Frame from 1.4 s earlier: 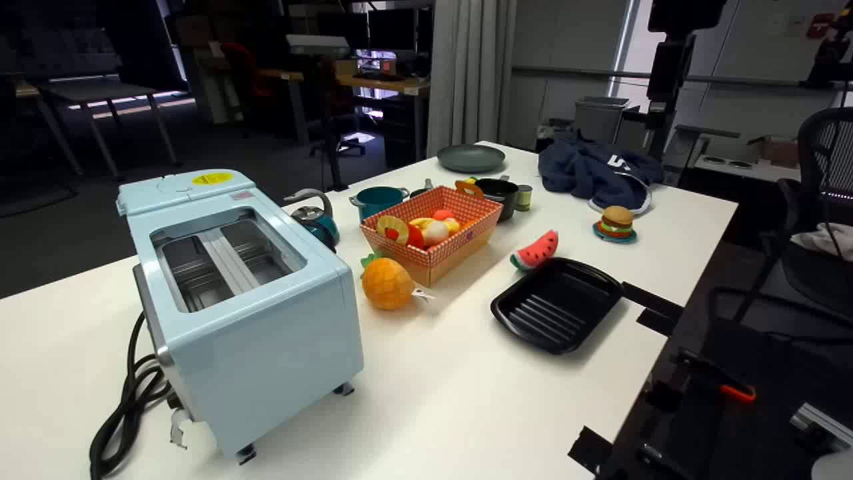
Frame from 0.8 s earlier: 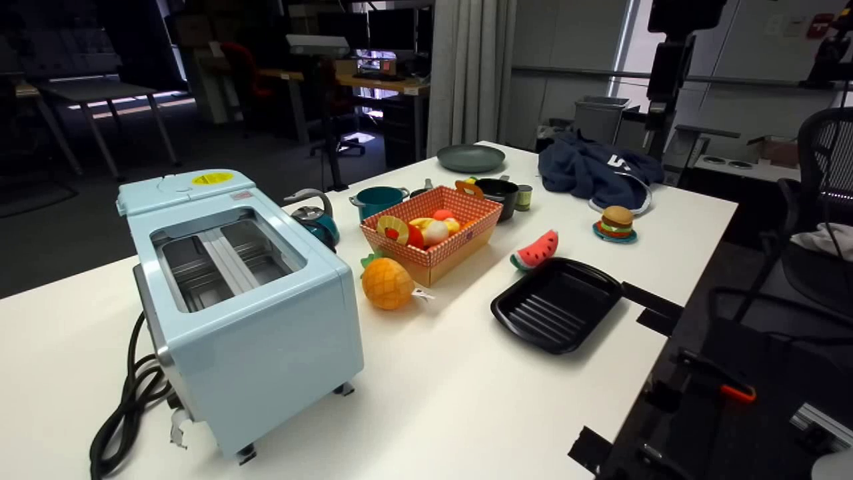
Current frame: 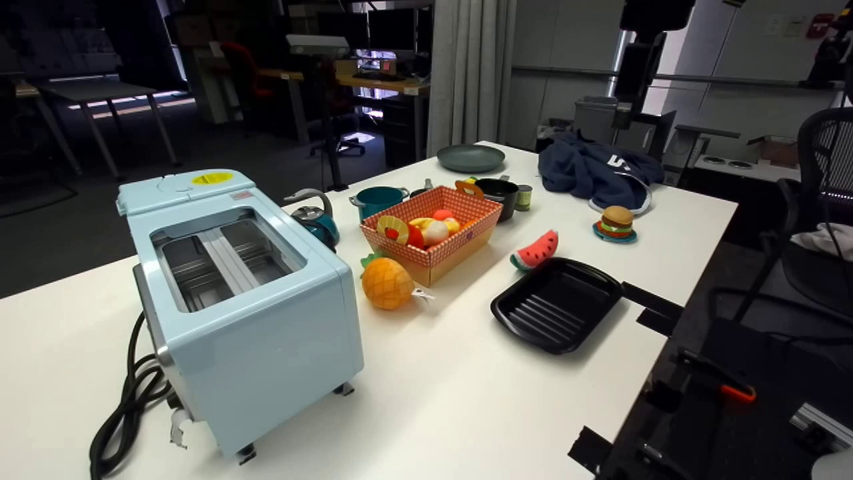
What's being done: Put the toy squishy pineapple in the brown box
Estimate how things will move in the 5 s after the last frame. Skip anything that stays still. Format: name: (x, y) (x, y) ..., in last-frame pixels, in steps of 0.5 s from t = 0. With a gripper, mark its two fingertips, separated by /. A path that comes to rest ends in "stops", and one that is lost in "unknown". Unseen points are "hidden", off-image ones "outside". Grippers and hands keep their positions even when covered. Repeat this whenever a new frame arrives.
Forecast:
plush toy pineapple: (386, 281) (386, 281) (386, 281) (386, 281) (386, 281) (386, 281) (387, 282) (388, 283) (389, 284) (389, 281) (363, 241)
gripper: (635, 111)/(623, 127) (562, 131)/(539, 146) (515, 166)/(488, 182) (515, 167)/(488, 183) (497, 170)/(466, 185) (448, 199)/(412, 213) (411, 236)/(372, 249) (398, 263)/(360, 279) (404, 265)/(383, 278) (398, 264)/(397, 266) (377, 232)/(376, 232)

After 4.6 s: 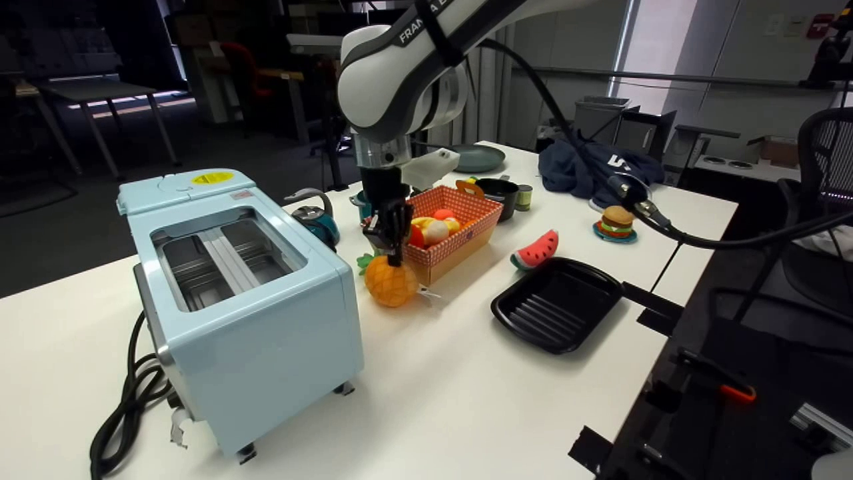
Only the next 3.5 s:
plush toy pineapple: (389, 280) (357, 231) (371, 180) (408, 166) (421, 200) (423, 206) stops
gripper: (397, 262)/(396, 263) (369, 218)/(368, 219) (370, 154)/(369, 154) (422, 148)/(421, 149) (441, 179)/(434, 182) (467, 198)/(444, 207) (508, 207)/(469, 214) (544, 227)/(500, 233)

